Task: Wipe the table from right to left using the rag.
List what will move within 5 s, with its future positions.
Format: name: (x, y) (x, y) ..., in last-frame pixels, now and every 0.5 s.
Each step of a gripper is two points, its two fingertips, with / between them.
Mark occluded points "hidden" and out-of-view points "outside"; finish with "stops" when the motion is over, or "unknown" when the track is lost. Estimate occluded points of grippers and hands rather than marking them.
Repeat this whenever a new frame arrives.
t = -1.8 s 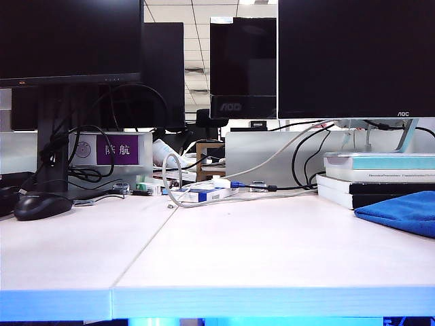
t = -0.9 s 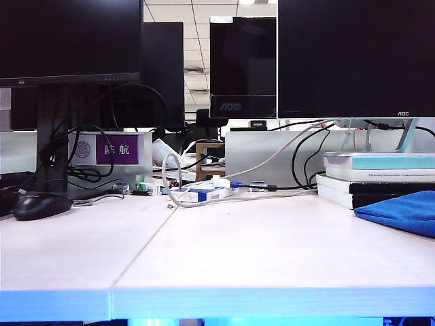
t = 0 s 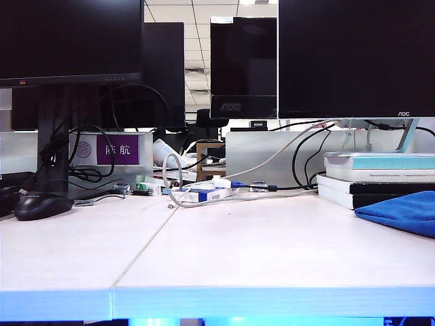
blue rag: (412, 214) (412, 214) (412, 214) (412, 214) (412, 214) (412, 214) (414, 214) (420, 216) (425, 221) (415, 227) (394, 232)
robot's right gripper: outside outside outside outside outside (430, 166)/outside (426, 216)/outside outside outside outside (404, 240)/(406, 240)

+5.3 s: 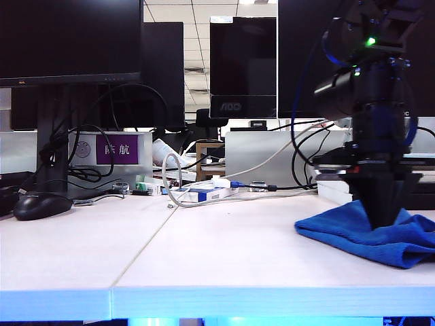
blue rag: (381, 234) (341, 235) (306, 235) (256, 237) (196, 239) (145, 236) (86, 242) (54, 244) (45, 244) stops
robot's right gripper: (379, 240)/(380, 240) (331, 241)/(332, 241) (293, 238)/(294, 238) (245, 242)/(246, 242) (198, 245)/(200, 245) (144, 239)/(146, 239) (76, 248)/(77, 249) (37, 248)/(39, 248) (22, 249)/(24, 249) stops

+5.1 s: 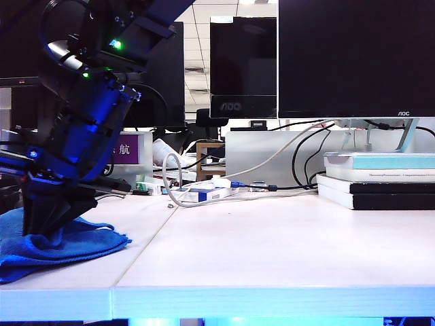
blue rag: (43, 244) (43, 244) (43, 244) (44, 244) (52, 242) (63, 238) (65, 236) (70, 234) (64, 235) (53, 235) (52, 236)
robot's left gripper: outside (7, 158)/(7, 158) (17, 190)/(17, 190) (21, 217)/(21, 217) (22, 220)/(22, 220) (23, 219)/(23, 219) (22, 236)/(22, 236) (29, 243)/(29, 243) (22, 240)/(22, 240) outside (46, 153)/(46, 153)
robot's right gripper: (24, 248)/(26, 249) (24, 249)/(26, 249) (24, 249)/(26, 249) (25, 248)/(27, 249) (26, 241)/(53, 244) (40, 226)/(65, 231) (28, 214)/(54, 221) (28, 155)/(52, 166) (87, 68)/(88, 69) outside outside

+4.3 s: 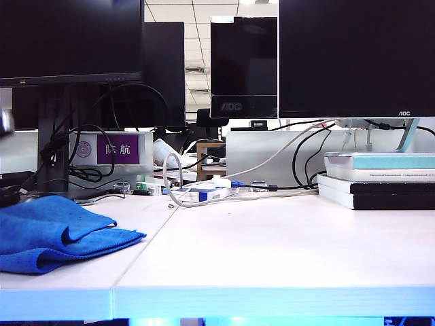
blue rag: (53, 235) (52, 236) (52, 237) (52, 237) (40, 238) (25, 238) stops
robot's left gripper: outside (18, 157)/(18, 157) (70, 161)/(70, 161) (61, 217)/(61, 217) (13, 233)/(13, 233) outside (8, 170)/(8, 170) (51, 9)/(51, 9) outside (45, 6)/(45, 6) (55, 105)/(55, 105)

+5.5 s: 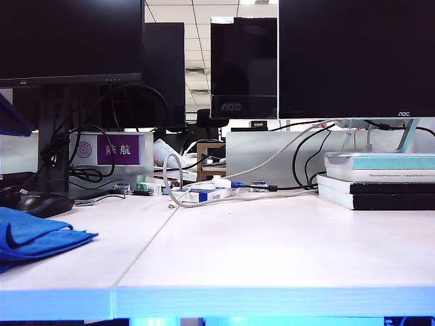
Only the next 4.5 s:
robot's left gripper: (46, 127)/(46, 127) (46, 127)/(46, 127) (46, 127)/(46, 127) (46, 127)/(46, 127) (46, 128)/(46, 128) (46, 128)/(46, 128) (46, 128)/(46, 128) outside outside outside

